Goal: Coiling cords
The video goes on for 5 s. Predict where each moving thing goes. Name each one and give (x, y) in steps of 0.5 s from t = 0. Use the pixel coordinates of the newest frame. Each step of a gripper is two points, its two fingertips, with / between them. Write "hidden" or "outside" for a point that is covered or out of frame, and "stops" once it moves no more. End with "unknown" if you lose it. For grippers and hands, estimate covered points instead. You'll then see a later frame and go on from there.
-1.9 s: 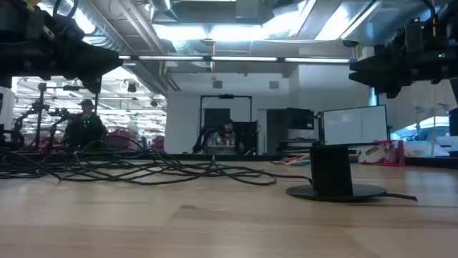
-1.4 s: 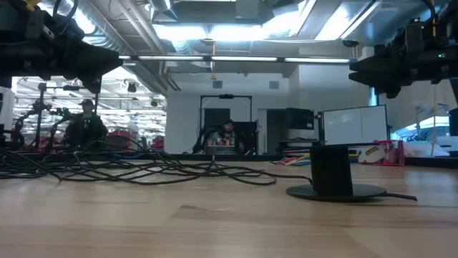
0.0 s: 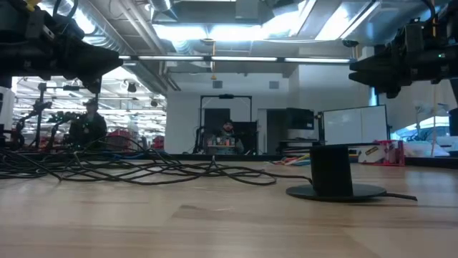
robot's left gripper: (123, 65)/(120, 60) (123, 65)/(120, 60) (123, 65)/(120, 60) (123, 65)/(120, 60) (123, 65)/(120, 60) (123, 65)/(120, 60) (123, 65)/(120, 60) (123, 65)/(120, 60) (128, 63)/(126, 56) (133, 39)/(132, 37) (172, 14)/(172, 14)
robot's right gripper: (348, 72)/(348, 80) (348, 72)/(348, 80) (348, 72)/(348, 80) (348, 72)/(348, 80) (348, 72)/(348, 80) (348, 72)/(348, 80) (348, 72)/(348, 80) (348, 71)/(348, 80) (348, 71)/(348, 80) (349, 64)/(348, 76) (352, 57)/(348, 69)

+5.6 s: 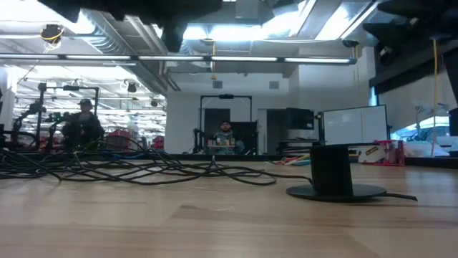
black spool: (333, 173) (333, 173) (333, 173) (333, 173) (334, 169) (336, 163) (347, 134) (371, 68) (356, 4) (340, 2) (338, 1)
long black cord: (132, 166) (132, 166) (132, 166) (132, 166) (132, 166) (132, 166) (132, 165) (130, 162) (131, 160) (139, 161) (142, 161)
robot's left gripper: (224, 6)/(224, 6) (281, 13)/(281, 12) outside (295, 33)/(291, 22) (301, 128)/(296, 153) (309, 130)/(307, 152) (315, 135)/(316, 140) (328, 98)/(328, 98) outside outside outside
robot's right gripper: (377, 7)/(363, 27) (386, 0)/(367, 22) outside outside/(374, 14) outside/(369, 20) (386, 1)/(367, 21) (386, 1)/(367, 21) (387, 1)/(367, 21) outside/(364, 5) outside/(369, 6) outside

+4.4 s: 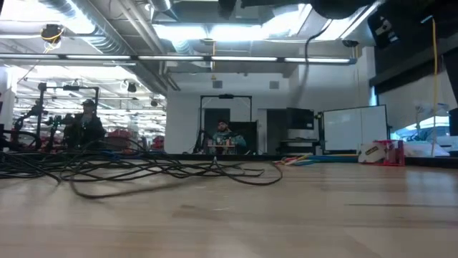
black spool: (341, 2) (338, 1) (338, 1) (337, 1) (333, 1) (329, 3) (328, 4) (328, 4) (327, 24) (326, 49) (313, 45)
robot's left gripper: outside outside outside outside outside (275, 74)/(289, 62) (286, 84)/(302, 69) (301, 121)/(319, 108) (297, 92)/(297, 91) (286, 4)/(287, 3) outside
robot's right gripper: outside/(379, 11) outside outside outside outside outside outside outside outside (332, 42)/(332, 42) (315, 50)/(315, 50)

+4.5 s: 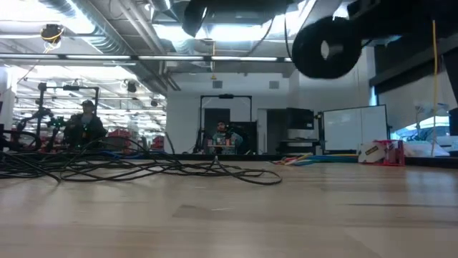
black spool: (326, 49) (313, 45) (299, 42) (286, 34) (300, 12) (327, 30) (330, 40) (319, 40) (317, 36) stops
robot's left gripper: (286, 4)/(287, 3) outside (321, 14)/(321, 14) (336, 29)/(336, 28) (325, 61)/(325, 61) (303, 85)/(304, 85) (286, 45)/(286, 45) (292, 27)/(292, 27) (290, 30)/(290, 30) stops
robot's right gripper: (332, 42)/(332, 42) (315, 50)/(315, 50) (303, 41)/(303, 41) (298, 26)/(298, 27) (309, 4)/(309, 5) (339, 22)/(338, 22) (345, 47)/(344, 47) (331, 52)/(330, 52) stops

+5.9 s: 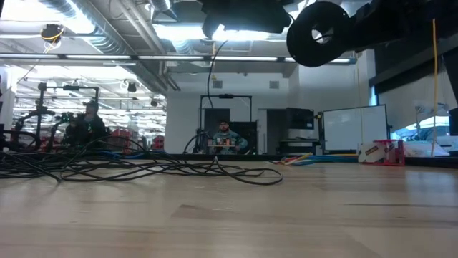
black spool: (319, 34) (317, 28) (315, 21) (315, 19) (316, 19) (318, 17) (320, 14) (321, 12) (323, 12) (323, 35) (323, 52)
long black cord: (133, 154) (133, 154) (133, 154) (133, 154) (133, 154) (134, 154) (135, 153) (135, 153) (136, 154) (139, 158) (141, 161)
robot's left gripper: (282, 29)/(288, 24) (286, 29)/(291, 23) (289, 25)/(291, 23) (291, 23)/(291, 22) (291, 23)/(291, 23) (294, 18)/(294, 18) (296, 14)/(296, 14) (298, 13)/(298, 13) (301, 7)/(301, 6) (299, 4)/(302, 0) (270, 55)/(274, 52)
robot's right gripper: (332, 51)/(332, 51) (328, 43)/(328, 43) (328, 38)/(328, 38) (328, 30)/(325, 32) (331, 15)/(324, 20) (330, 14)/(324, 18) (329, 5)/(328, 6) (329, 9)/(326, 11) (326, 11)/(325, 12) (324, 43)/(323, 43) (326, 51)/(326, 51)

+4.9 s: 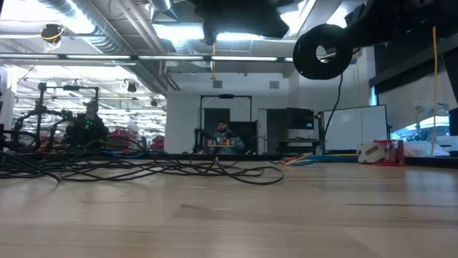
black spool: (323, 52) (324, 52) (324, 52) (325, 54) (329, 62) (326, 69) (308, 68) (291, 68) (279, 48) (290, 63) (316, 85)
long black cord: (141, 161) (141, 161) (141, 161) (141, 160) (141, 156) (141, 152) (143, 151) (144, 150) (147, 153) (146, 159) (137, 156)
robot's left gripper: (280, 39)/(283, 36) (260, 108)/(267, 111) (255, 136)/(256, 147) (256, 145)/(256, 147) (232, 73)/(232, 73) (243, 15)/(244, 15) outside outside (311, 41)/(311, 41) (238, 128)/(238, 128) (181, 102)/(182, 102)
robot's right gripper: (326, 51)/(326, 51) (327, 51)/(326, 51) (328, 51)/(328, 51) (328, 51)/(327, 51) (331, 59)/(331, 59) (333, 67)/(333, 67) (313, 72)/(313, 72) (297, 66)/(297, 66) (288, 46)/(289, 46) (296, 56)/(296, 56) (319, 80)/(319, 80)

